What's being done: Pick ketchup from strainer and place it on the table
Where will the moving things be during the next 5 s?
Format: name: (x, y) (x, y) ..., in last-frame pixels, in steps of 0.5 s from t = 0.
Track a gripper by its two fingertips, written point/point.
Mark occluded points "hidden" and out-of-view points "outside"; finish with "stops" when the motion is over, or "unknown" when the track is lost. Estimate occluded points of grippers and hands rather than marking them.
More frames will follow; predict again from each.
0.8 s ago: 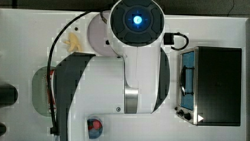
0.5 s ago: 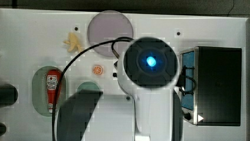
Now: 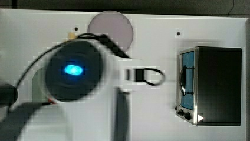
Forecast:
gripper: (121, 88)/(101, 69) (72, 93)/(51, 83) (43, 95)/(20, 90) (52, 103)/(32, 102) (59, 97)/(41, 96) (63, 93)/(45, 92) (61, 91)/(50, 90) (63, 93)/(52, 91) (48, 90)/(35, 86) (56, 67)/(41, 62) (122, 53)/(108, 48)

